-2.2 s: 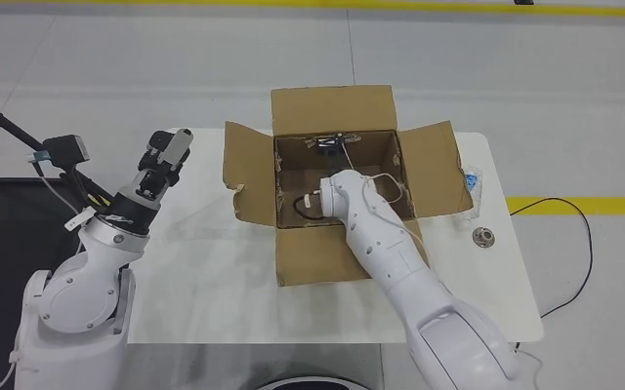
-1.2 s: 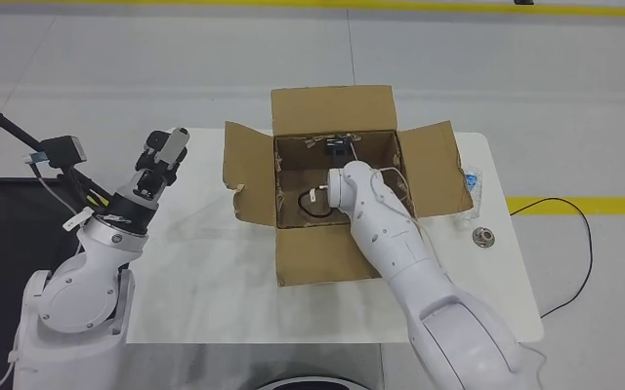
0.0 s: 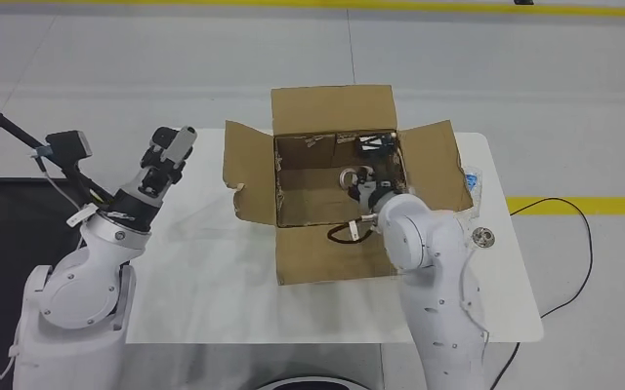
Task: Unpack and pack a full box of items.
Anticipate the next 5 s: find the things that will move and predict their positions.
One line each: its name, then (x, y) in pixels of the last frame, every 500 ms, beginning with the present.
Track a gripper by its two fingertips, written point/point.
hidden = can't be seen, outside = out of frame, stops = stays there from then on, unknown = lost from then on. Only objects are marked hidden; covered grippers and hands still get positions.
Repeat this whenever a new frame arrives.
metal ring: (350, 178) (355, 180) (362, 185) (376, 201) (405, 215) (406, 216) (406, 219) (415, 230) (426, 241) (442, 239) (474, 235)
robot's left gripper: (175, 135)/(190, 132) (215, 194)/(226, 239) (241, 214)/(255, 255) (244, 201)/(261, 239) (254, 231)/(262, 283) (264, 223)/(269, 269) (255, 211)/(262, 254) (251, 226)/(256, 275) (250, 215)/(251, 270) stops
robot's right gripper: (354, 176)/(355, 175) (364, 175)/(365, 175) (365, 180)/(366, 180) (378, 195)/(380, 195) (407, 209)/(408, 208) (408, 210)/(409, 210) (409, 214)/(410, 214) (410, 218)/(411, 218) (429, 234)/(430, 233) (437, 228)/(438, 228) (478, 230)/(480, 230)

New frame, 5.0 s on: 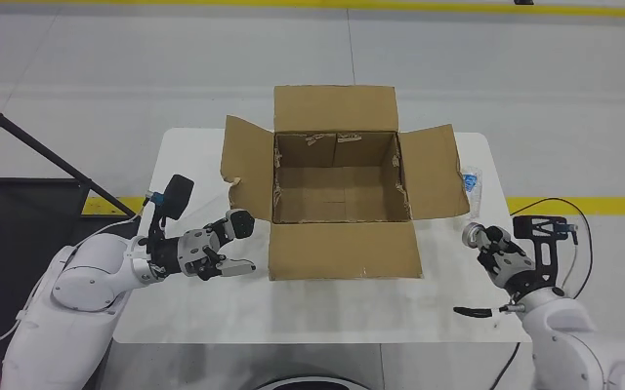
metal ring: (474, 235) (475, 232) (478, 235) (475, 243) (472, 248) (471, 251) (469, 254) stops
robot's right gripper: (478, 230)/(480, 230) (481, 229)/(483, 229) (483, 230)/(484, 230) (484, 242)/(485, 242) (481, 246)/(482, 246) (479, 249)/(480, 250) (477, 253)/(478, 253) (462, 252)/(487, 255) (467, 233)/(523, 245) (471, 224)/(529, 236) (469, 222)/(526, 232)

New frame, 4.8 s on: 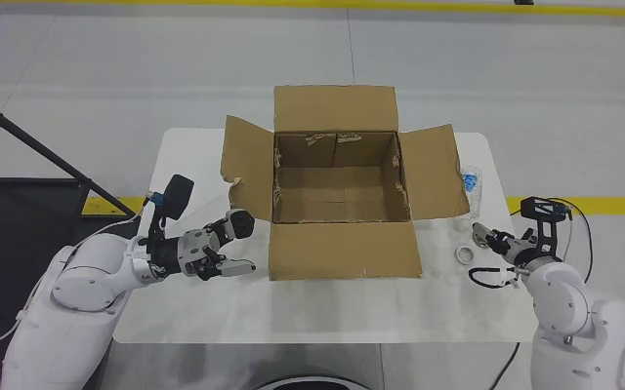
metal ring: (465, 254) (465, 254) (465, 254) (465, 254) (465, 254) (465, 254) (465, 254) (471, 248) (494, 207) (469, 150) (429, 125)
robot's left gripper: (250, 215)/(251, 271) (252, 202)/(251, 251) (241, 218)/(228, 274) (239, 211)/(227, 262) stops
robot's right gripper: (471, 224)/(529, 236) (469, 229)/(525, 221) (461, 264)/(512, 225) (454, 264)/(503, 230) (464, 250)/(476, 242) (463, 253)/(478, 244) (462, 253)/(477, 245) (466, 253)/(471, 250) (515, 198)/(516, 197) (443, 121)/(444, 120) (428, 112)/(429, 111)

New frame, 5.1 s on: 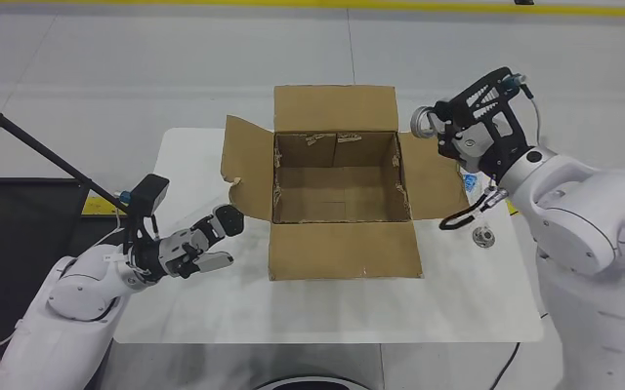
metal ring: (424, 122) (366, 138) (331, 173) (334, 189) (339, 190) stops
robot's left gripper: (240, 210)/(227, 262) (166, 167)/(142, 204) (147, 164)/(114, 197) stops
robot's right gripper: (428, 113)/(429, 112) (361, 119)/(362, 119) (327, 172)/(327, 171) (331, 195)/(343, 181) (316, 191)/(340, 162) (339, 182)/(383, 137) (476, 181)/(541, 183) (469, 222)/(526, 232) (474, 228)/(503, 234) (476, 230)/(497, 234) (478, 231)/(487, 233)

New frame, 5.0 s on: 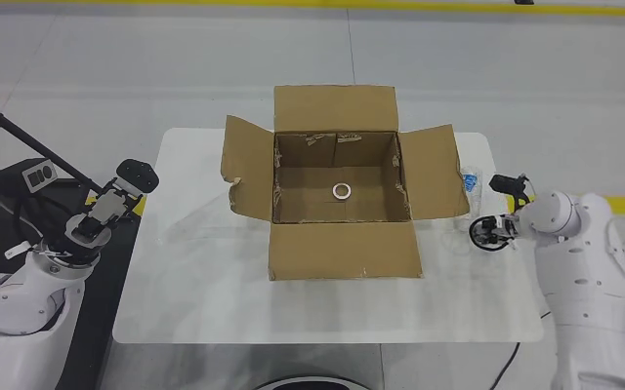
round metal flange: (483, 237) (494, 160) (377, 140) (371, 161) (365, 182) (361, 195) stops
robot's right gripper: (479, 229)/(488, 232) (511, 134)/(524, 135) (371, 143)/(379, 136) (353, 189)/(359, 182) (351, 197)/(362, 186) (340, 190)/(372, 160) (359, 182)/(394, 139) (468, 166)/(532, 170) (454, 188)/(503, 196) (442, 196)/(491, 202) (443, 202)/(482, 207)

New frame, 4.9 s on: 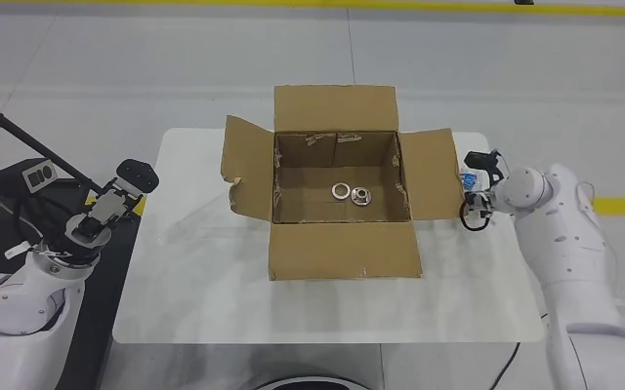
clear plastic bottle with blue label: (468, 191) (486, 165) (476, 134) (392, 150) (325, 165) (324, 179) (322, 192) (321, 203) stops
robot's left gripper: (147, 164)/(114, 197) (147, 164)/(114, 197) (147, 164)/(114, 197) (147, 164)/(114, 197) (147, 164)/(114, 197) (147, 164)/(116, 196) (171, 192)/(150, 218) (216, 216)/(212, 236) (246, 204)/(252, 221) (276, 205)/(288, 225) (292, 198)/(311, 214)
robot's right gripper: (441, 202)/(485, 207) (457, 188)/(486, 193) (488, 111)/(531, 109) (360, 140)/(385, 109) (335, 194)/(346, 163) (332, 214)/(340, 186) (326, 218)/(338, 178) (325, 179)/(340, 134) (353, 156)/(369, 109) (406, 174)/(419, 121) (438, 160)/(445, 117)

